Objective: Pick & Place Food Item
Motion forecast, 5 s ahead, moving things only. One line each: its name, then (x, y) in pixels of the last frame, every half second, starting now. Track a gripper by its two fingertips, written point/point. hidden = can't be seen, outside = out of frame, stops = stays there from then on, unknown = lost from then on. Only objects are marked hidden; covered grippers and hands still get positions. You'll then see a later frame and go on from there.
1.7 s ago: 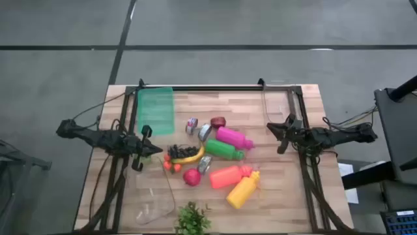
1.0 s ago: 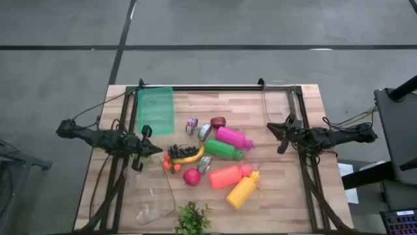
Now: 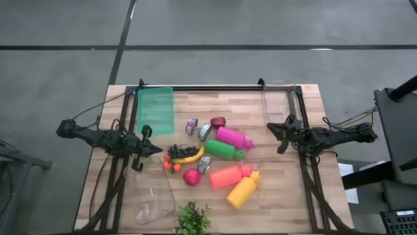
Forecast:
robot's right gripper: (267, 125)/(267, 124) (268, 130)/(268, 128) (280, 131)/(279, 129) (268, 125)/(268, 123) (255, 127)/(255, 125) (243, 136)/(243, 134) (238, 144)/(238, 142) (237, 140)/(237, 138) (240, 138)/(241, 136) (249, 139)/(249, 137) (249, 137)/(249, 135)

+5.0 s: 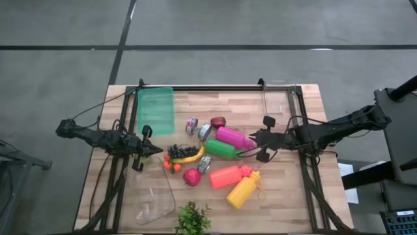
robot's right gripper: (249, 137)/(249, 135) (248, 142)/(250, 135) (248, 142)/(253, 131) (252, 145)/(257, 134) (252, 147)/(256, 136) (251, 148)/(255, 138) (248, 151)/(253, 138) (248, 150)/(254, 138) (245, 151)/(251, 138) (245, 149)/(251, 137) (246, 146)/(250, 138)

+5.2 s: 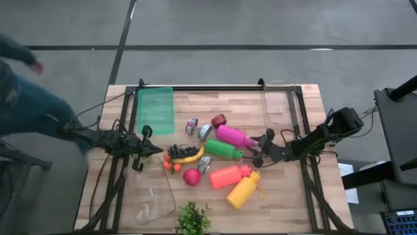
pink bottle: (234, 136) (232, 136) (237, 134) (245, 136) (261, 139) (267, 144) (269, 147) stops
robot's right gripper: (246, 146)/(250, 138) (244, 145)/(248, 137) (249, 143)/(254, 134) (254, 142)/(259, 133) (271, 141)/(276, 132) (276, 148)/(281, 139) (274, 149)/(280, 141) (273, 148)/(278, 140) (273, 148)/(278, 140) (272, 147)/(279, 138) (269, 146)/(276, 133)

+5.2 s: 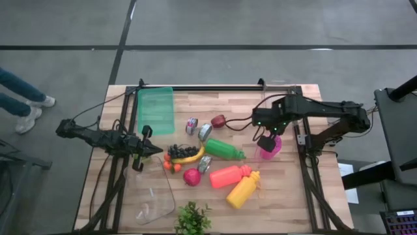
pink bottle: (270, 147) (270, 147) (270, 147) (270, 147) (270, 147) (270, 147) (270, 147) (270, 147) (270, 140) (269, 134) (271, 125)
robot's right gripper: (266, 143)/(273, 130) (274, 145)/(282, 132) (271, 146)/(279, 134) (271, 147)/(280, 134) (270, 149)/(279, 136) (270, 149)/(279, 136) (271, 148)/(278, 138) (272, 146)/(277, 139) (272, 146)/(277, 139) (275, 140)/(281, 133) (276, 122)/(283, 116)

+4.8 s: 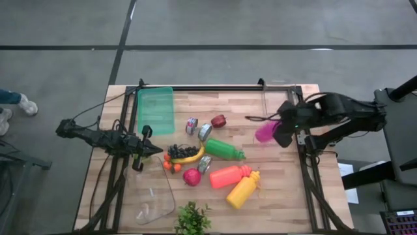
pink bottle: (269, 130) (273, 118) (277, 106) (281, 97) (285, 92) (282, 87) (281, 85) (280, 84) (277, 86) (274, 89) (274, 92)
robot's right gripper: (276, 130)/(281, 122) (279, 109)/(286, 104) (283, 101)/(291, 96) (284, 96)/(293, 92) (282, 89)/(291, 85) (282, 82)/(291, 80) (280, 75)/(289, 74) (278, 75)/(286, 75) (275, 79)/(283, 78) (273, 82)/(280, 82) (274, 84)/(282, 83)

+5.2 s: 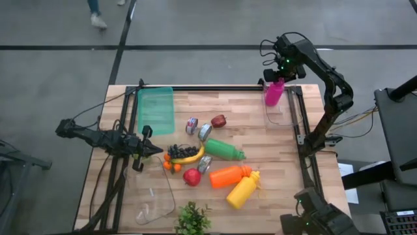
robot's right gripper: (274, 84)/(281, 83) (272, 85)/(281, 83) (271, 85)/(281, 83) (272, 85)/(282, 84) (272, 84)/(282, 83) (274, 84)/(284, 81) (274, 80)/(284, 78) (262, 87)/(271, 80) (245, 128)/(252, 118) (240, 147)/(245, 133) (240, 153)/(244, 141)

